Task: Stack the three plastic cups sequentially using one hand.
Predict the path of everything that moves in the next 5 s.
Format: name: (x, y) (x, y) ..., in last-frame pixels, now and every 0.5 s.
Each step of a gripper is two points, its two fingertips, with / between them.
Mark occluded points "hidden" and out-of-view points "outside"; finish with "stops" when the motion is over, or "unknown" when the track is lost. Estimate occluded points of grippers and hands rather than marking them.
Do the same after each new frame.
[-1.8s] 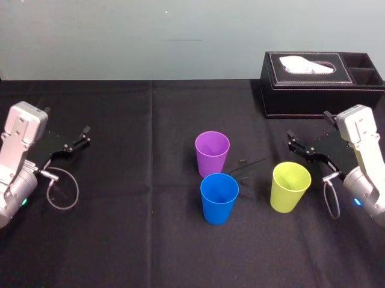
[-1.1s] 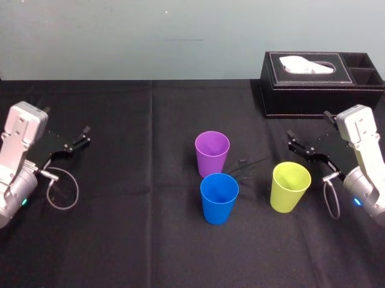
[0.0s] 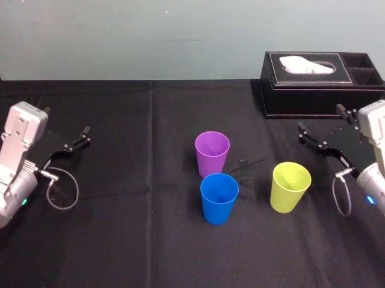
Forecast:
robot's right gripper: (300, 123)/(335, 108) (316, 142)/(352, 127) (316, 183)/(350, 166) (297, 210)/(327, 192) (279, 205)/(309, 188) (277, 197)/(306, 181) (271, 190)/(300, 174) (264, 185)/(294, 170) stops

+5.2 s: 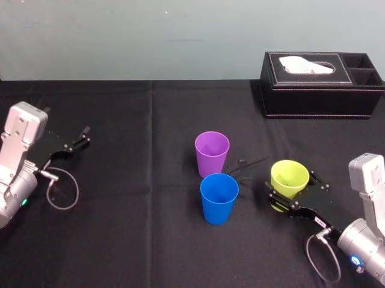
lime green plastic cup: (289, 185) (289, 184) (290, 179) (283, 147) (266, 116) (245, 106) (229, 110) (223, 117) (218, 123) (215, 127) (213, 130)
robot's right gripper: (265, 184)/(292, 170) (267, 182)/(289, 171) (267, 177)/(290, 165) (260, 146)/(283, 133) (242, 112)/(263, 101) (222, 104)/(243, 92) (207, 110)/(227, 96) (201, 118)/(221, 103) (197, 124)/(216, 108) (193, 128)/(211, 112) (192, 132)/(210, 115)

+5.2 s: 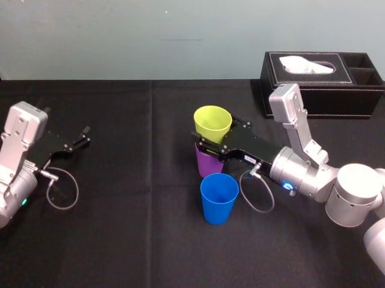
lime green plastic cup: (212, 132) (210, 135) (210, 141) (211, 150) stops
robot's right gripper: (192, 133)/(210, 117) (190, 137)/(207, 121) (189, 138)/(208, 121) (187, 140)/(211, 119) (192, 131)/(217, 109) (214, 144)/(239, 120) (236, 190)/(259, 162) (236, 218)/(256, 188) (224, 222)/(243, 192) (212, 218)/(230, 189) (201, 211)/(219, 182)

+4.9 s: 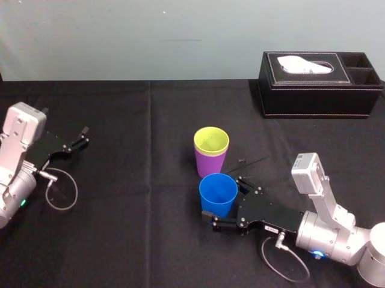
blue plastic cup: (219, 198) (219, 198) (219, 196) (219, 186) (219, 177) (218, 164) (215, 136) (215, 120) (214, 120) (212, 123) (212, 127)
robot's right gripper: (202, 212)/(221, 183) (199, 209)/(218, 179) (200, 208)/(217, 181) (201, 205)/(215, 183) (202, 192)/(217, 170) (200, 170)/(215, 148) (197, 141)/(212, 120) (198, 124)/(213, 104) (198, 124)/(212, 105) (196, 126)/(210, 107) (196, 132)/(210, 113)

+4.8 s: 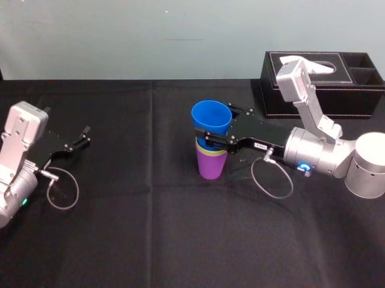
blue plastic cup: (211, 125) (212, 128) (213, 133) (213, 140) (213, 146) stops
robot's right gripper: (195, 129)/(209, 110) (197, 133)/(211, 115) (196, 134)/(212, 113) (195, 136)/(214, 111) (201, 134)/(221, 110) (224, 121)/(250, 101) (244, 122)/(275, 107) (247, 134)/(279, 122) stops

